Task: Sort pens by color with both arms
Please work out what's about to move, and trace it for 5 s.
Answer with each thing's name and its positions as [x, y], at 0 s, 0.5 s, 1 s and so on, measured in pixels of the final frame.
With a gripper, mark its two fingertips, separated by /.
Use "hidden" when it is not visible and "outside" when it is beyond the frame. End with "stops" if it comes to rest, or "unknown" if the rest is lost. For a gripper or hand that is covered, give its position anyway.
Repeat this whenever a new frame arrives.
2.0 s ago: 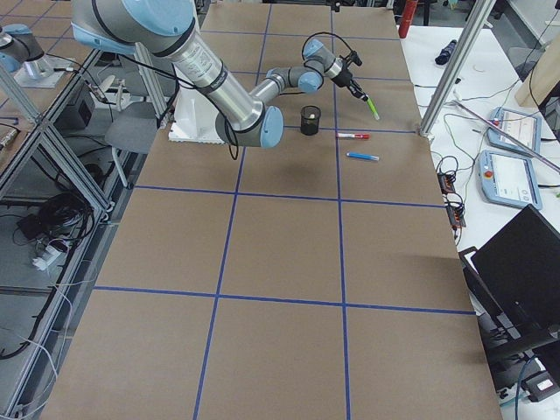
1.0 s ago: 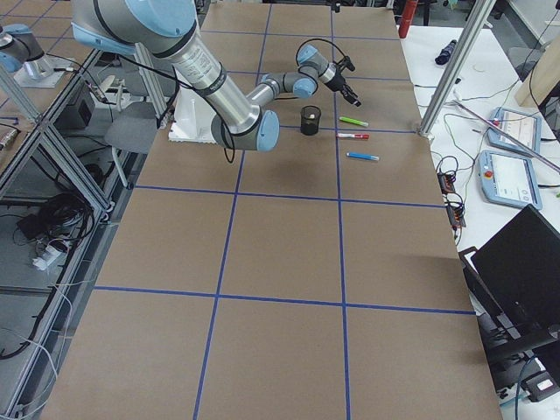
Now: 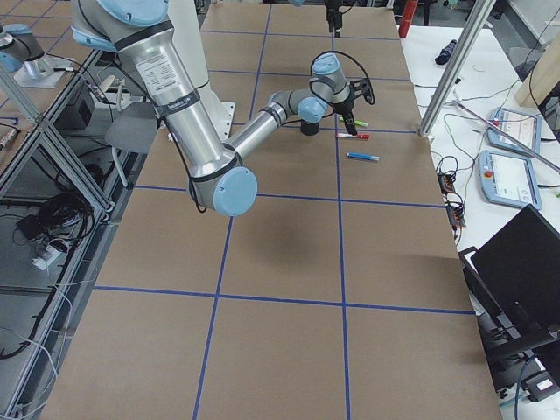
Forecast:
robot's left gripper: [333, 31]/[338, 36] [318, 51]/[323, 62] [310, 80]/[321, 92] [309, 100]/[322, 112] [310, 105]/[322, 118] [312, 108]/[322, 119] [309, 112]/[317, 121] [310, 115]/[314, 119] [311, 114]/[313, 117] [311, 102]/[313, 104] [322, 75]/[323, 77]
robot's right gripper: [352, 118]/[355, 132] [348, 157]/[352, 178] [344, 178]/[348, 200] [346, 190]/[349, 212] [345, 194]/[348, 216] [344, 197]/[347, 219] stops

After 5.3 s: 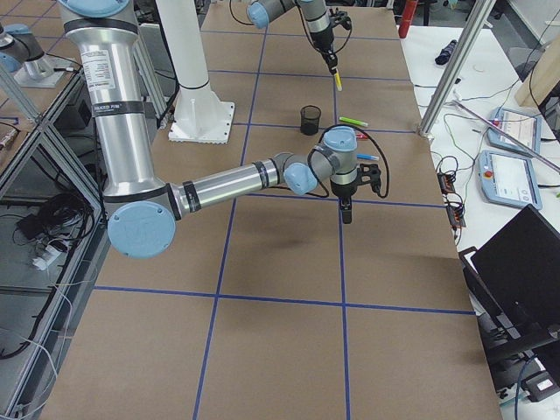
yellow highlighter pen: [337, 79] [364, 84] [381, 89] [375, 93] [370, 97] [362, 103] [355, 109] stops
robot's left gripper: [339, 73]/[340, 75] [363, 76]/[363, 77] [379, 81]/[379, 83] [370, 85]/[370, 86] [362, 90]/[362, 91] [357, 93]/[356, 94] [353, 93]/[352, 96] [350, 85]/[347, 93] [352, 71]/[350, 80] [355, 39]/[351, 48] [351, 14]/[346, 24]
robot's right gripper: [346, 200]/[348, 222] [348, 198]/[351, 220] [350, 196]/[353, 217] [350, 195]/[353, 216] [350, 194]/[353, 216] [351, 193]/[354, 215] [351, 193]/[354, 215] [351, 193]/[354, 214] [352, 190]/[354, 212] [352, 188]/[354, 209] [358, 189]/[362, 210]

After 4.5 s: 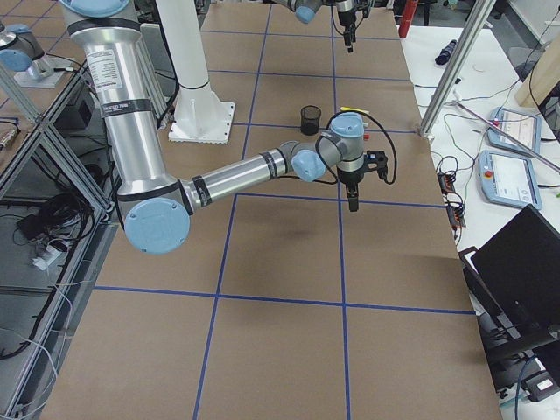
robot's left gripper: [355, 40]/[352, 50] [351, 15]/[346, 25] [339, 4]/[336, 11] [331, 2]/[329, 9] [329, 2]/[328, 8] [328, 1]/[326, 7] stops
robot's right gripper: [352, 188]/[354, 210] [358, 188]/[362, 209] [356, 208]/[360, 233] [340, 224]/[343, 250] [330, 227]/[332, 254] [329, 228]/[331, 255] stops

